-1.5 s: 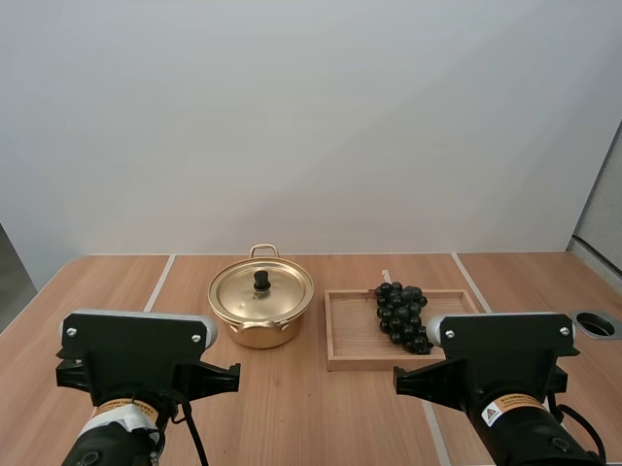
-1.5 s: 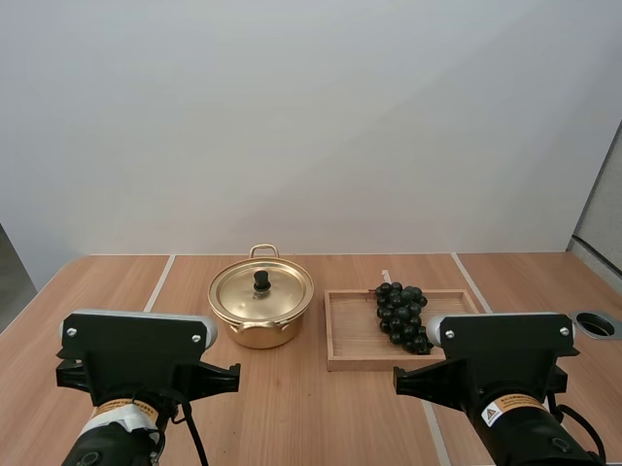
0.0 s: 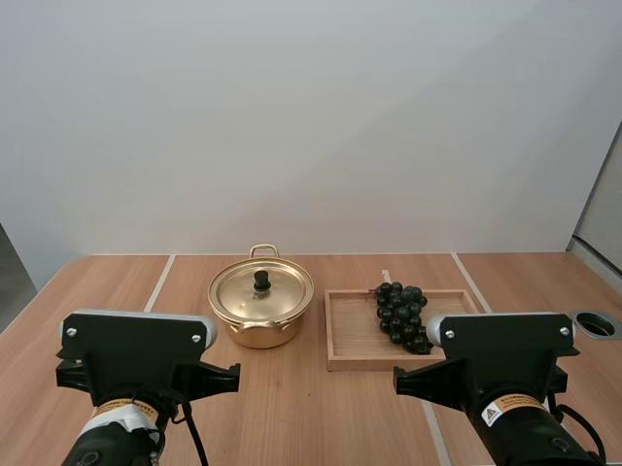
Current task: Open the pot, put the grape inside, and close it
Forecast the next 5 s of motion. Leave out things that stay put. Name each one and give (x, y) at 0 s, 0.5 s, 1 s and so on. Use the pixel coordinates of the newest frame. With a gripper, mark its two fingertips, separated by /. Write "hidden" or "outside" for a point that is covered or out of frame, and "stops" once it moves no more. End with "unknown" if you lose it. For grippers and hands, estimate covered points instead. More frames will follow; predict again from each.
robot's left gripper: (176, 331)/(176, 331) (176, 331)/(176, 331) (167, 288)/(167, 288) (136, 218)/(136, 218) (145, 163)/(145, 163) (182, 198)/(182, 198) (187, 203)/(187, 203) (212, 209)/(227, 216) (220, 212)/(260, 230) (250, 242)/(284, 262) (252, 252)/(285, 271)
robot's right gripper: (452, 341)/(452, 341) (452, 341)/(452, 341) (466, 288)/(466, 288) (487, 221)/(488, 221) (492, 171)/(492, 171) (462, 155)/(462, 155) (437, 208)/(437, 208) (432, 202)/(441, 200) (411, 211)/(459, 198) (405, 220)/(452, 209) (405, 223)/(452, 212)

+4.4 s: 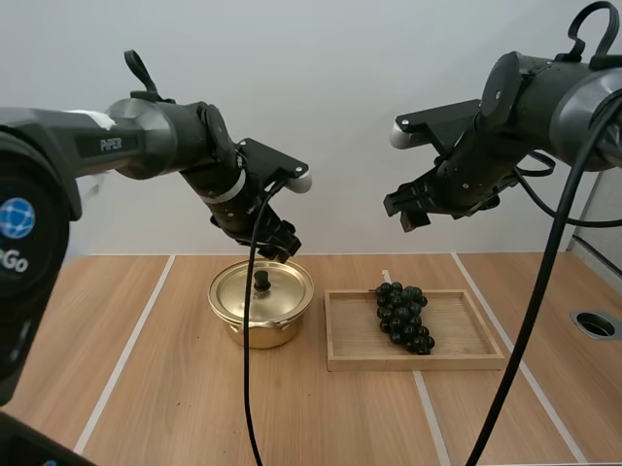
gold pot lid with black knob: (261, 289) (261, 289) (261, 289) (257, 249) (251, 199) (245, 149) (256, 103) (262, 94) (262, 94) (262, 94) (263, 85)
robot's left gripper: (249, 233)/(285, 254) (252, 249)/(285, 268) (254, 264)/(285, 280) (255, 272)/(267, 278) (253, 239)/(265, 246) (241, 127)/(257, 135) (247, 79)/(266, 87) (252, 70)/(272, 78) stops
robot's right gripper: (405, 220)/(452, 209) (405, 223)/(452, 212) (405, 224)/(452, 212) (405, 224)/(452, 212) (402, 250)/(447, 240) (397, 300)/(439, 292) (394, 310)/(435, 303) (383, 296)/(423, 292) (378, 299)/(416, 297) (379, 310)/(411, 308) (378, 295)/(407, 294)

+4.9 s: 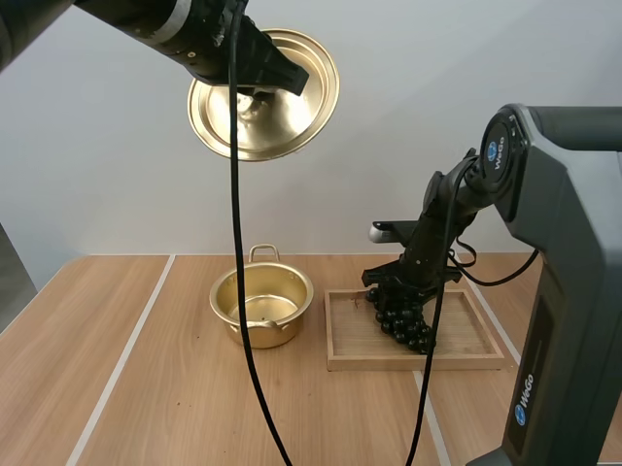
gold pot lid with black knob: (262, 94) (263, 49) (241, 8) (224, 0) hidden hidden hidden hidden hidden hidden hidden
bunch of dark grapes: (401, 317) (395, 270) (374, 241) (305, 225) (268, 244) (259, 271) (260, 290) (259, 300) (256, 303) stops
robot's left gripper: (253, 70)/(272, 78) (248, 13)/(271, 23) outside outside outside outside outside outside outside stops
robot's right gripper: (379, 305)/(409, 303) (381, 257)/(409, 255) (368, 225)/(396, 223) (283, 207)/(310, 200) (247, 233)/(272, 225) (245, 261)/(268, 252) (249, 286)/(270, 278) (251, 302)/(272, 294) (255, 306)/(275, 297) (254, 307)/(276, 297) (249, 311)/(280, 295)

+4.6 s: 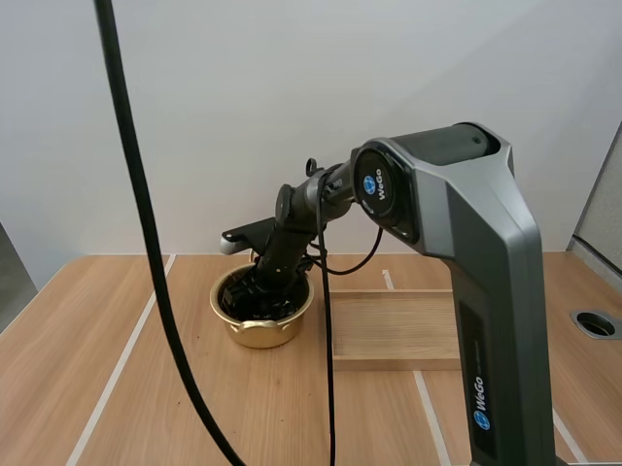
gold pot lid with black knob: hidden hidden hidden hidden hidden (220, 43) (242, 141) (250, 213) (254, 262) (255, 273) (259, 280)
robot's left gripper: outside outside outside outside outside outside/(238, 5) (231, 114)/(251, 120) (245, 199)/(262, 204) (250, 244)/(264, 249) (252, 256)/(265, 261) (257, 263)/(271, 268)
robot's right gripper: (250, 311)/(279, 298) (249, 305)/(281, 289) (248, 270)/(281, 253) (264, 210)/(301, 192) (363, 150)/(407, 138) (402, 125)/(446, 119) (426, 121)/(427, 121) (431, 112)/(431, 112) stops

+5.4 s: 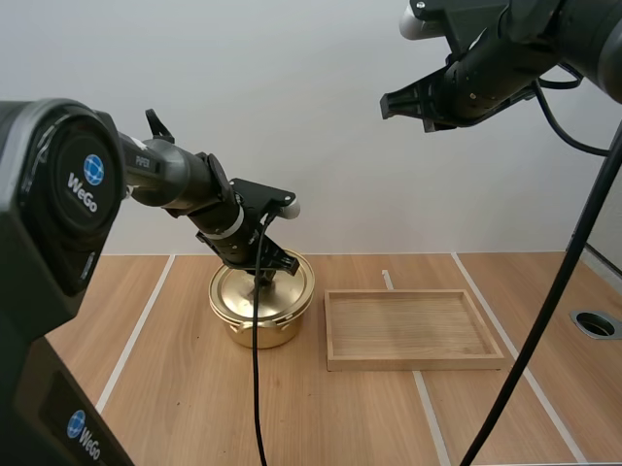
robot's left gripper: (259, 268)/(272, 272) (260, 274)/(274, 278) (251, 271)/(284, 282) (254, 221)/(291, 232) (231, 121)/(270, 138) (227, 73)/(227, 73) (209, 34)/(209, 35) (181, 66)/(181, 66) (171, 184)/(171, 184) (184, 283)/(184, 283) (194, 335)/(194, 335)
robot's right gripper: (431, 119)/(431, 119) (427, 122)/(427, 122) (427, 124)/(427, 124) (427, 127)/(427, 127) (427, 127)/(427, 127) (427, 127)/(427, 127) (401, 120)/(402, 120) (423, 131)/(423, 131) (428, 194)/(429, 194) (431, 282)/(431, 282) (434, 334)/(434, 334)

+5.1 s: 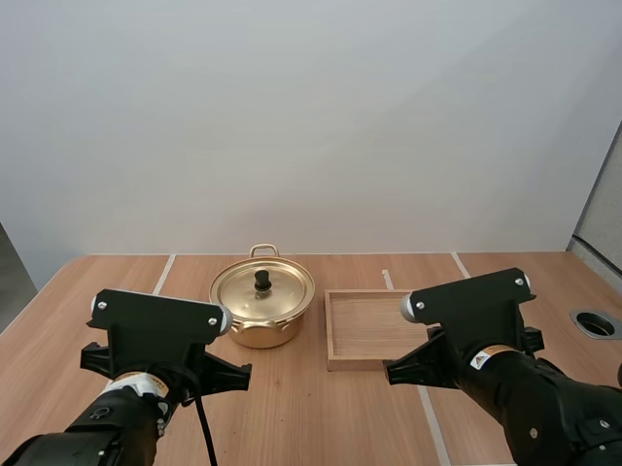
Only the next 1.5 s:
robot's left gripper: (194, 335)/(194, 335) (185, 306)/(185, 306) (188, 318)/(188, 318) (182, 329)/(183, 329)
robot's right gripper: (435, 333)/(435, 333) (436, 330)/(436, 330) (439, 318)/(440, 318) (445, 318)/(445, 318)

